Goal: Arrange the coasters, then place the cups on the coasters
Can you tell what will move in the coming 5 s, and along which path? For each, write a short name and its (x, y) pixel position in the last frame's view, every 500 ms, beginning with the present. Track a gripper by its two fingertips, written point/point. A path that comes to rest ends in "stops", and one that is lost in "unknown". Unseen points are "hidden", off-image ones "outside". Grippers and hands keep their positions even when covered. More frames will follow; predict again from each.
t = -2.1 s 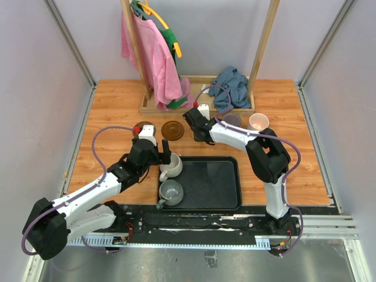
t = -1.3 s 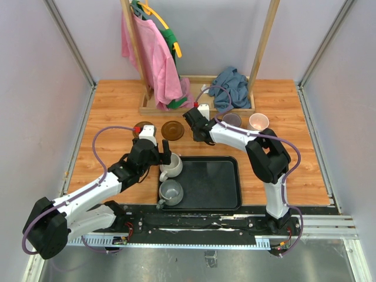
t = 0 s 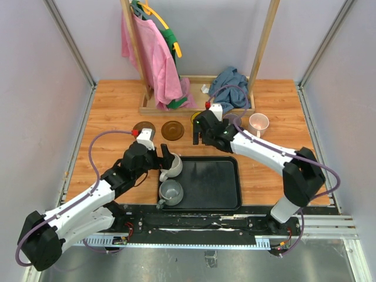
white mug: (171, 166) (172, 165) (171, 164) (171, 163) (175, 153) (173, 129) (172, 124) stops
robot's left gripper: (155, 153)/(174, 155) (159, 168)/(175, 170) (163, 174)/(169, 174) (166, 174)/(168, 174) (169, 165)/(172, 165) (169, 140)/(172, 140) (169, 132)/(172, 132) (168, 133)/(171, 133) (169, 134)/(172, 134) (169, 135)/(172, 135) (165, 134)/(177, 134)
robot's right gripper: (197, 139)/(217, 138) (210, 140)/(232, 141) (212, 142)/(234, 142) (214, 143)/(236, 144) (217, 144)/(238, 145) (226, 144)/(248, 147) (229, 145)/(251, 147) (228, 146)/(251, 148) (227, 147)/(249, 148) (226, 148)/(248, 149) (224, 148)/(246, 149)

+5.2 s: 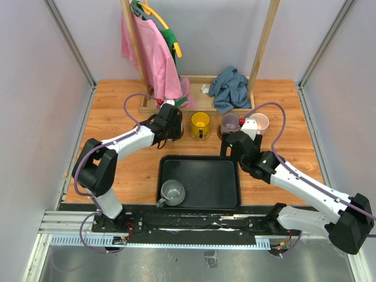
grey mug: (172, 193) (172, 193) (172, 193) (172, 193) (172, 193) (173, 192) (174, 190) (174, 189) (174, 179) (169, 165) (158, 152)
robot's left gripper: (164, 133)/(178, 133) (162, 136)/(176, 136) (155, 140)/(175, 140) (156, 169)/(175, 170) (152, 193)/(171, 193) (153, 203)/(168, 203) (162, 204)/(167, 204) (167, 200)/(171, 200) (168, 187)/(172, 187) (162, 173)/(165, 173) (149, 161)/(152, 161)

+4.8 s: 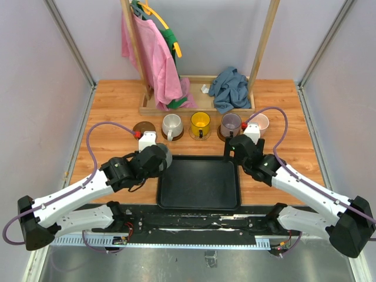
grey mug: (160, 157) (153, 144) (147, 132) (141, 121) (143, 123) stops
robot's left gripper: (154, 165)/(158, 165) (137, 149)/(141, 148) (133, 134)/(136, 134) (135, 128)/(139, 128) (137, 130)/(140, 131) (137, 129)/(140, 129) (137, 132)/(140, 132) (137, 132)/(141, 132) (138, 131)/(141, 131) (135, 130)/(144, 130) (131, 127)/(144, 127)
robot's right gripper: (227, 152)/(249, 153) (230, 151)/(251, 153) (235, 149)/(256, 151) (234, 151)/(256, 152) (234, 151)/(255, 152) (233, 151)/(255, 153) (233, 151)/(255, 153) (233, 152)/(254, 154) (231, 153)/(253, 155) stops

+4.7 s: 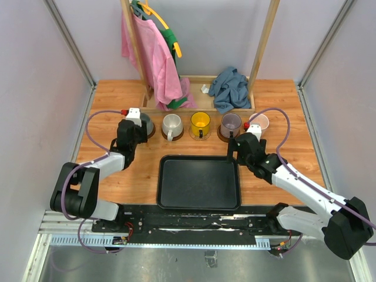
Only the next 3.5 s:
robot's left gripper: (134, 129)/(145, 130) (130, 128)/(144, 128) (130, 133)/(144, 133) (129, 138)/(144, 137) (126, 141)/(142, 139) (125, 141)/(142, 139) (123, 134)/(142, 131) (121, 133)/(141, 127)
robot's right gripper: (230, 154)/(251, 155) (230, 154)/(251, 155) (229, 154)/(250, 155) (229, 154)/(250, 155) (229, 154)/(250, 155) (229, 153)/(250, 155) (237, 149)/(258, 151) (274, 143)/(296, 154)

